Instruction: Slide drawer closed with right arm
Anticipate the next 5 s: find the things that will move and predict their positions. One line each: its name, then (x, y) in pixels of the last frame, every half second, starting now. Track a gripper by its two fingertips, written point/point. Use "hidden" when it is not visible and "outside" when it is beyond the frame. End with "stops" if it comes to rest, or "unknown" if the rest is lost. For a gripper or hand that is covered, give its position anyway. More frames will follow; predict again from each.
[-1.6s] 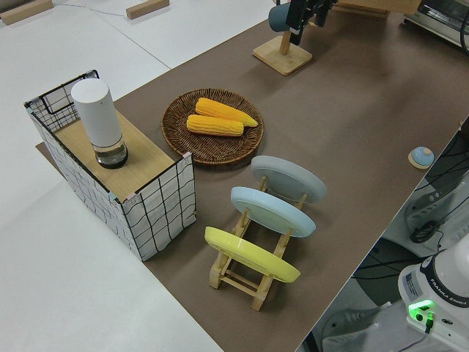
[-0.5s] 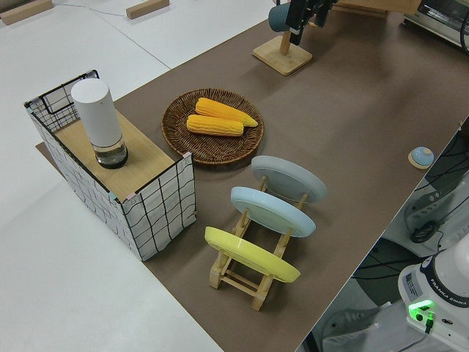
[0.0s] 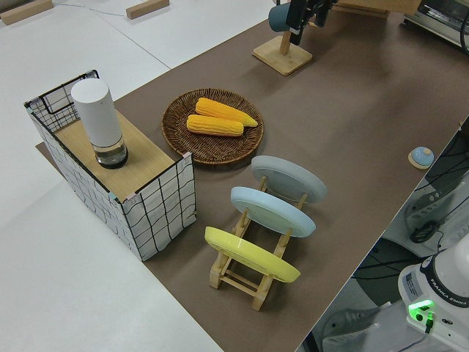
right gripper: outside outside outside outside outside outside (385, 17)/(386, 13) (381, 15)/(382, 11) (374, 12)/(376, 8) (372, 9)/(374, 5) outside

